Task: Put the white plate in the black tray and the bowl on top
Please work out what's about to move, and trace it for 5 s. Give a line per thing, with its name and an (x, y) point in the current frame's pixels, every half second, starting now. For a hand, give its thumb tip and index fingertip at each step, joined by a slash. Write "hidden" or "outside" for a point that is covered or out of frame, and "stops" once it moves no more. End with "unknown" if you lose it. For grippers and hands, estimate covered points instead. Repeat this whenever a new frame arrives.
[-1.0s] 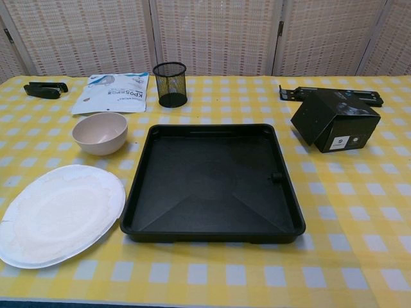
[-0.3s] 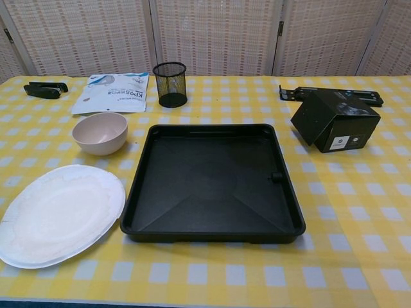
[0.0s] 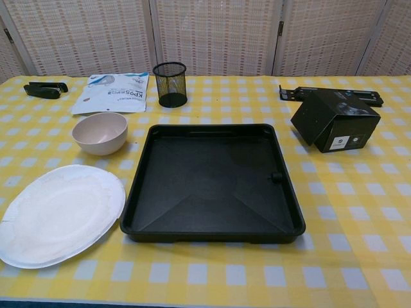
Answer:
white paper plate: (60, 216) (60, 216) (60, 216) (60, 216) (62, 214) (63, 199) (52, 171) (44, 139) (92, 129) (172, 146) (207, 159)
left robot hand: outside (0, 273)/(10, 238) (15, 282)/(34, 251) (25, 273)/(42, 243) (33, 263)/(42, 243) (25, 232)/(30, 223) (5, 194)/(7, 189) outside (59, 112)/(64, 106) (133, 127)/(137, 121) (174, 157)/(180, 151)

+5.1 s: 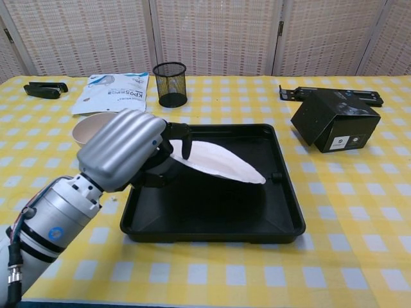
white paper plate: (211, 162) (214, 172) (211, 178) stops
beige bowl: (100, 133) (100, 133) (100, 133) (100, 133) (100, 133) (103, 133) (114, 128) (133, 121) (192, 137) (221, 158) (226, 164)
left robot hand: (179, 164)/(186, 158) (172, 196)/(200, 156) (149, 190)/(179, 136) (124, 160)/(140, 123) (107, 149)/(118, 128) (98, 148)/(105, 134) (99, 145)/(100, 138) (117, 142)/(119, 133) (168, 160)/(171, 152) (198, 180)/(200, 173) (202, 183)/(213, 158)

